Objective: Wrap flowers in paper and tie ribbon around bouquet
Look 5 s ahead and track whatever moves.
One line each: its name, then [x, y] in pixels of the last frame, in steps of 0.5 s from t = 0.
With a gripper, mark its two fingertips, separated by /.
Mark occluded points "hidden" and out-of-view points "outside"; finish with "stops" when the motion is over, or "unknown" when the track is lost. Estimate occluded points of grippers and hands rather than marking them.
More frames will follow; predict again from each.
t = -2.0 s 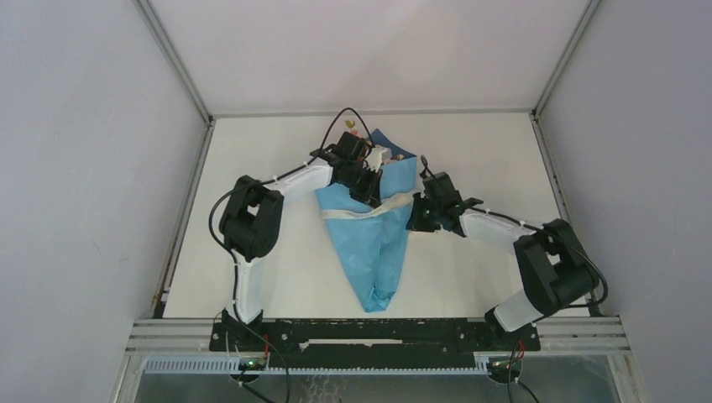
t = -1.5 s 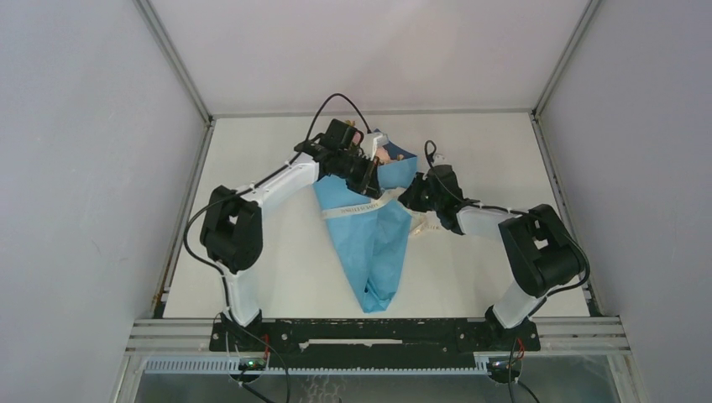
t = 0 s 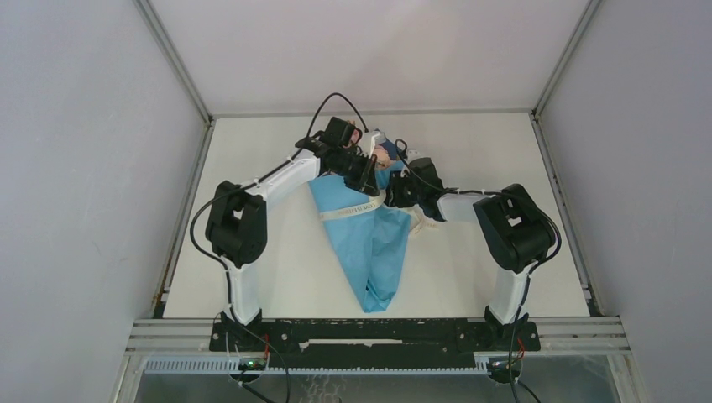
cream ribbon: [377, 208] [373, 209] [370, 208] [366, 206] [365, 206] [365, 206] [365, 208] [365, 211] [368, 218] [371, 224] [368, 226]
robot's left gripper: [379, 196]/[379, 196] [379, 196]/[379, 196] [378, 195]/[378, 195] [368, 186]/[368, 186] [368, 186]/[368, 186] [367, 187]/[367, 187] [362, 190]/[362, 190] [352, 199]/[352, 199] [332, 200]/[332, 200] [263, 225]/[263, 225] [260, 223]/[270, 231]
robot's right gripper: [381, 199]/[390, 198] [374, 207]/[381, 205] [372, 214]/[378, 212] [373, 217]/[379, 215] [371, 210]/[377, 207] [371, 221]/[377, 219] [379, 221]/[379, 221] [438, 221]/[438, 221] [494, 228]/[494, 228] [514, 231]/[514, 231] [482, 203]/[482, 203]

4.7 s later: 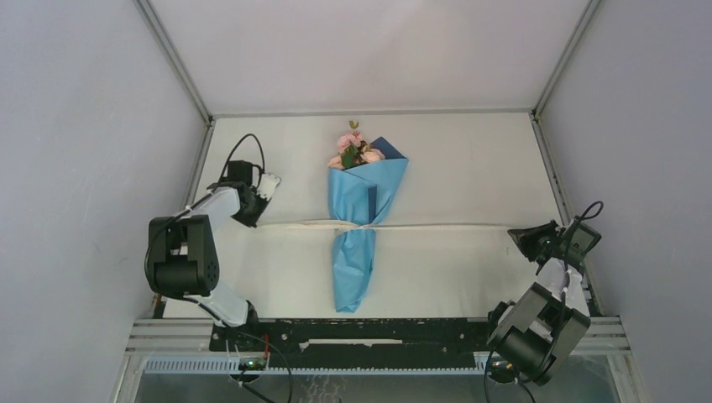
cream ribbon: [373, 227] [363, 224] [353, 221] [343, 218] [338, 219] [339, 220] [341, 222] [346, 222] [349, 227] [337, 233] [338, 232]
robot's left gripper: [250, 224]/[250, 224] [289, 179]/[305, 198] [366, 184]/[370, 208] [374, 191]/[374, 191] [373, 191]/[373, 191] [324, 179]/[334, 194] [280, 211]/[293, 227] [264, 223]/[264, 223] [217, 237]/[217, 237] [213, 239]/[213, 239] [267, 215]/[267, 215]
robot's right gripper: [511, 230]/[511, 230] [428, 178]/[428, 178] [380, 169]/[380, 169] [383, 192]/[401, 175] [356, 216]/[371, 205] [358, 202]/[358, 202] [360, 203]/[360, 203] [386, 189]/[386, 189] [453, 234]/[453, 234] [453, 230]/[453, 230] [395, 180]/[395, 180]

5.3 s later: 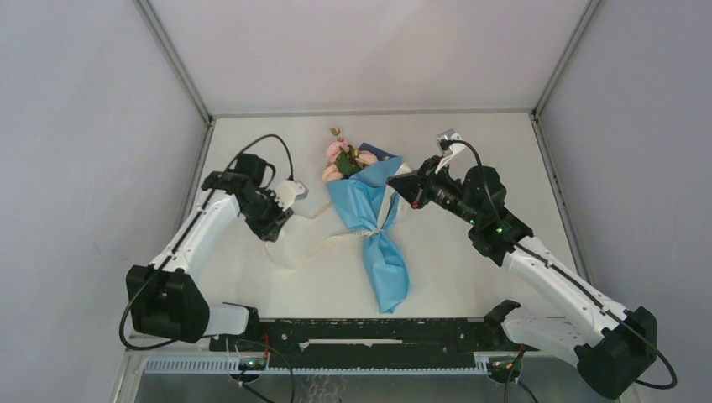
cream ribbon: [338, 232] [333, 234] [330, 235] [328, 236] [326, 236] [324, 235] [326, 234] [329, 234] [333, 235] [339, 235] [348, 226]
robot's left gripper: [270, 232]/[276, 239] [322, 183]/[334, 210] [379, 197]/[383, 212] [380, 203]/[380, 203] [379, 197]/[379, 197] [377, 199]/[377, 199] [373, 190]/[373, 190] [373, 192]/[373, 192] [352, 188]/[363, 204] [287, 248]/[294, 271] [274, 249]/[274, 249]
robot's right gripper: [387, 180]/[387, 180] [375, 182]/[375, 182] [373, 181]/[373, 181] [376, 217]/[390, 209] [377, 260]/[377, 260] [368, 260]/[368, 260] [362, 247]/[370, 241] [367, 210]/[382, 203] [366, 202]/[366, 202] [366, 203]/[366, 203] [387, 196]/[387, 196]

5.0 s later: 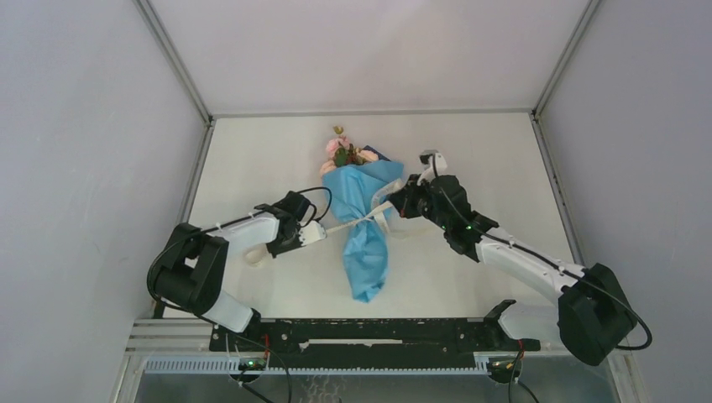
bouquet in blue paper: [363, 210] [369, 219] stops
cream ribbon: [349, 225] [350, 230] [347, 228] [358, 234] [356, 237] [359, 230] [369, 232] stops
robot's left gripper: [271, 248]/[271, 248] [265, 241]/[265, 241] [310, 212]/[310, 212] [330, 231]/[330, 231] [328, 240]/[328, 240] [325, 234]/[325, 234] [325, 232]/[325, 232] [308, 209]/[308, 209] [327, 201]/[327, 201] [338, 212]/[338, 212] [312, 215]/[322, 231]
robot's right gripper: [391, 196]/[391, 196] [414, 221]/[414, 221] [392, 212]/[410, 208] [381, 204]/[397, 200] [375, 234]/[375, 233] [397, 197]/[397, 197] [437, 198]/[447, 199] [480, 192]/[500, 199] [356, 225]/[367, 209] [342, 211]/[345, 208] [366, 200]/[366, 200]

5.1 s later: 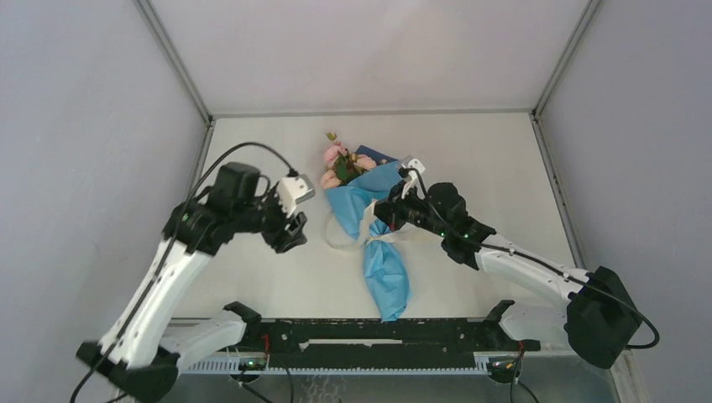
cream ribbon: [370, 230] [373, 232] [374, 232] [375, 232] [382, 232] [393, 231] [394, 232] [387, 228] [368, 233] [364, 245] [363, 245]
robot's left gripper: [296, 222]/[307, 239] [347, 225]/[358, 251] [371, 223]/[375, 232] [375, 223]/[378, 234] [375, 230]/[375, 230] [373, 228]/[373, 228] [373, 225]/[373, 225] [374, 228]/[374, 228] [370, 241]/[370, 241] stops
robot's right gripper: [368, 207]/[368, 207] [368, 214]/[368, 214] [374, 211]/[374, 211] [374, 211]/[374, 211] [381, 210]/[390, 208] [467, 221]/[484, 230] [464, 224]/[464, 224] [426, 177]/[426, 177] [336, 188]/[337, 188] [366, 197]/[387, 190] [369, 270]/[386, 259]

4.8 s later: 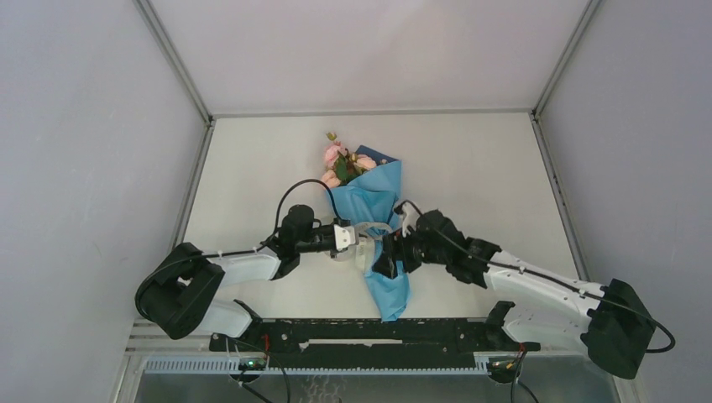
cream ribbon: [364, 245] [363, 245] [363, 245] [359, 243] [356, 242] [357, 241] [358, 240] [358, 238] [359, 237] [370, 250] [395, 257]
robot's left gripper: [367, 238]/[367, 238] [367, 237]/[367, 237] [367, 238]/[367, 238] [357, 224]/[359, 254] [305, 229]/[295, 254] [300, 229]/[298, 235] [296, 239]/[296, 239] [291, 238]/[289, 245] [314, 258]/[314, 258] [385, 294]/[385, 294] [436, 275]/[436, 275]
robot's right gripper: [374, 266]/[391, 256] [361, 265]/[378, 255] [363, 255]/[364, 255] [368, 252]/[368, 252] [371, 249]/[371, 249] [372, 247]/[372, 247] [369, 238]/[369, 238] [370, 237]/[370, 237] [367, 223]/[367, 223] [368, 218]/[368, 218] [376, 218]/[376, 218]

